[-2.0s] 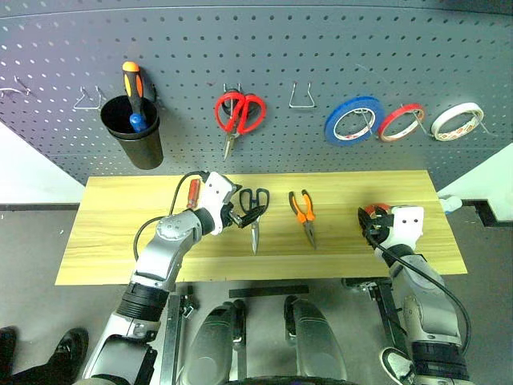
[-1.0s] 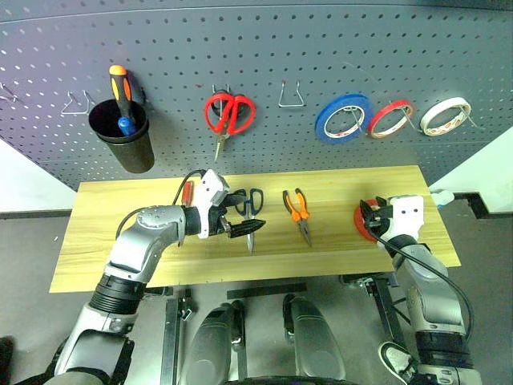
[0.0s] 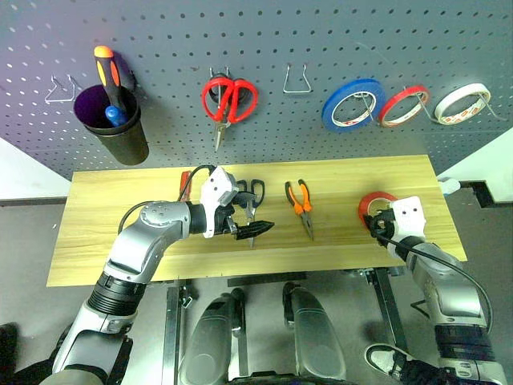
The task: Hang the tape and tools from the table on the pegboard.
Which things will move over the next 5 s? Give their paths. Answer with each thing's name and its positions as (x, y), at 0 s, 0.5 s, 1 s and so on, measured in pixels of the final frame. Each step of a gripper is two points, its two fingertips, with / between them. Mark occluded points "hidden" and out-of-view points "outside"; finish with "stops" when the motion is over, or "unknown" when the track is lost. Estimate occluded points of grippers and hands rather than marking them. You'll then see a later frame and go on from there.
orange-red tape roll: (378, 211) (380, 210) (385, 207) (388, 208) (387, 209) (399, 212) (420, 192) (451, 164) (455, 137) (450, 114) (434, 109)
left gripper: (258, 196)/(275, 224) (258, 196)/(276, 223) (254, 198)/(272, 225) (250, 198)/(268, 225) (246, 199)/(266, 225) (248, 188)/(269, 213) (254, 174)/(274, 199) (260, 172)/(279, 198) (262, 173)/(281, 199) (262, 175)/(281, 200) (258, 179)/(278, 204)
right gripper: (364, 215)/(380, 211) (357, 217)/(378, 213) (354, 218)/(376, 213) (359, 220)/(377, 214) (368, 219)/(378, 214) (379, 221)/(390, 217) (392, 197)/(406, 196) (417, 167)/(432, 167) (418, 142)/(434, 142) (412, 122)/(429, 121) (381, 147)/(409, 143)

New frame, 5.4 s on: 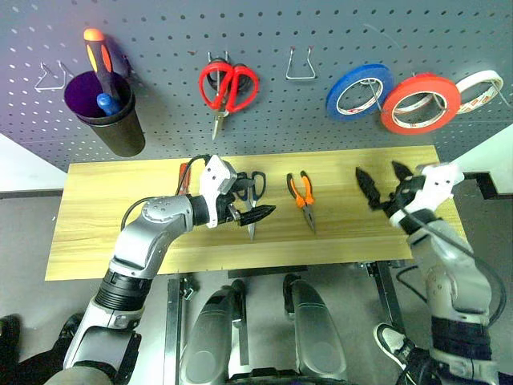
orange-red tape roll: (421, 104) (417, 103) (429, 108) (426, 107) (428, 107) (431, 107) (436, 108) stops
orange-handled pliers: (303, 198) (301, 197) (307, 200) (305, 199) (306, 199) (307, 198) (307, 198) (306, 198) (305, 197) (315, 168) (328, 128)
left gripper: (255, 182)/(277, 207) (232, 187)/(253, 209) (224, 184)/(247, 207) (226, 186)/(250, 209) (219, 188)/(242, 212) (211, 189)/(234, 215) (207, 190)/(229, 216) (207, 187)/(230, 213) (208, 185)/(231, 211) (209, 179)/(232, 205) (214, 170)/(236, 197)
right gripper: (357, 167)/(393, 161) (305, 190)/(337, 180) (286, 180)/(308, 166) (294, 199)/(310, 186) (293, 199)/(309, 187) (291, 199)/(308, 188) (291, 199)/(307, 189) (296, 201)/(309, 192) (296, 201)/(310, 194) (303, 171)/(321, 167) (313, 135)/(335, 129)

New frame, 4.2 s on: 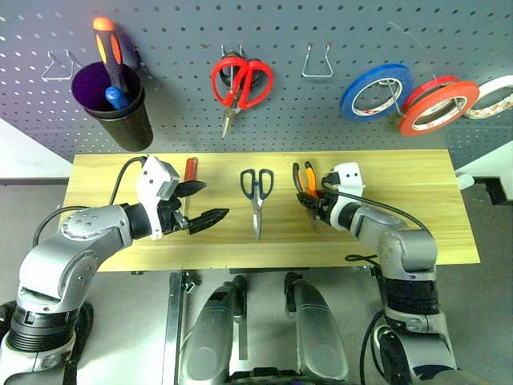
orange-handled pliers: (307, 192) (320, 152) (333, 112) (343, 73) (346, 38) (356, 10) (350, 3) (336, 13) (326, 35) (323, 48) (325, 52)
left gripper: (207, 184)/(229, 209) (211, 175)/(234, 202) (215, 166)/(238, 194) (219, 159)/(242, 189) (223, 163)/(245, 192) (225, 165)/(247, 194) (225, 167)/(248, 195) (226, 170)/(248, 198) (225, 174)/(248, 203) stops
right gripper: (297, 193)/(313, 190) (307, 157)/(327, 152) (317, 121)/(340, 114) (325, 83)/(352, 76) (325, 43)/(358, 36) (338, 7)/(373, 4) (335, 0)/(370, 0) (318, 11)/(354, 8) (305, 38)/(340, 30) (302, 55)/(336, 47) (304, 61)/(337, 53)

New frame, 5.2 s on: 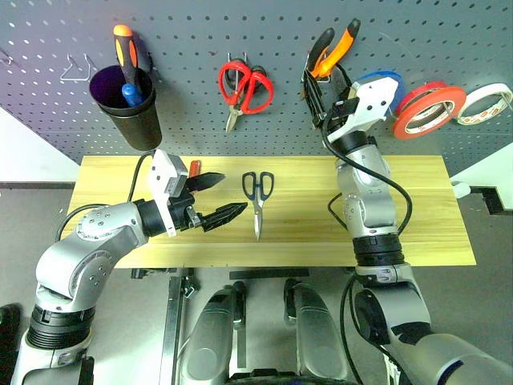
orange-red tape roll: (429, 112) (429, 112) (429, 112) (426, 111) (424, 109) (422, 107) (433, 100) (435, 98) (434, 98) (438, 99) (449, 100)
orange-handled pliers: (328, 58) (331, 59) (330, 61) (325, 60) (320, 60) (316, 59) (324, 51) (324, 48) (323, 47) (328, 47) (337, 46)
left gripper: (226, 176)/(248, 204) (227, 176)/(249, 205) (227, 176)/(250, 205) (228, 176)/(252, 203) (229, 175)/(253, 202) (229, 177)/(253, 204) (228, 181)/(254, 207) (230, 177)/(255, 203) (232, 174)/(257, 198) (223, 180)/(249, 202) (220, 189)/(246, 209)
right gripper: (305, 71)/(337, 64) (307, 71)/(338, 66) (305, 72)/(337, 67) (301, 73)/(333, 67) (296, 73)/(328, 66) (293, 73)/(325, 64) (278, 92)/(303, 81) (281, 127)/(304, 115) (269, 164)/(280, 156) (276, 186)/(285, 179) (297, 199)/(310, 186)

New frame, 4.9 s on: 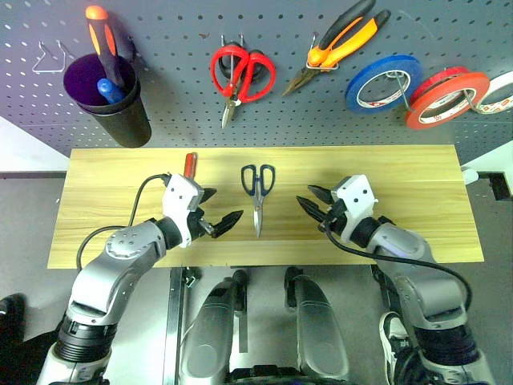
orange-red tape roll: (447, 100) (454, 101) (459, 102) (459, 101) (460, 101) (459, 101) (457, 100) (457, 99) (459, 99) stops
orange-handled pliers: (336, 46) (343, 45) (349, 44) (350, 43) (351, 43) (350, 43) (348, 43) (347, 43) (348, 42) stops
blue-handled scissors: (258, 192) (260, 192) (261, 192) (262, 191) (262, 191) (262, 191) (263, 191) (262, 192) (262, 191) (263, 182) (266, 177)
left gripper: (217, 189)/(244, 210) (231, 189)/(255, 207) (243, 190)/(265, 204) (245, 195)/(268, 207) (247, 196)/(271, 206) (248, 194)/(272, 204) (254, 197)/(267, 202) (255, 199)/(262, 202) (254, 198)/(261, 202) (254, 189)/(261, 194) (255, 184)/(262, 189)
right gripper: (296, 196)/(308, 186) (304, 211)/(319, 185) (311, 224)/(328, 185) (313, 230)/(325, 186) (307, 230)/(321, 186) (303, 227)/(320, 184) (302, 224)/(320, 181) (303, 223)/(320, 180) (331, 236)/(344, 194) (358, 243)/(369, 201) (370, 233)/(384, 193)

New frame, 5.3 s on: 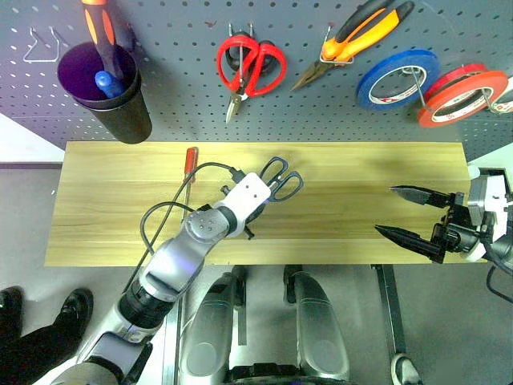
blue-handled scissors: (267, 189) (264, 171) (264, 161) (260, 151) (259, 138) (257, 126) (254, 123) (248, 117) (241, 110) (258, 97) (249, 95)
left gripper: (256, 193)/(262, 200) (254, 175)/(259, 184) (252, 164)/(258, 175) (246, 152)/(253, 165) (241, 139)/(250, 153) (236, 126)/(248, 141) (231, 123)/(244, 139) (224, 119)/(239, 134) (217, 116)/(232, 131) (225, 117)/(245, 136) (208, 141)/(241, 169)
right gripper: (374, 226)/(390, 188) (388, 230)/(400, 190) (401, 237)/(404, 187) (403, 239)/(403, 187) (401, 237)/(402, 186) (398, 235)/(401, 184) (394, 232)/(396, 183) (387, 231)/(390, 184) (385, 229)/(389, 182) stops

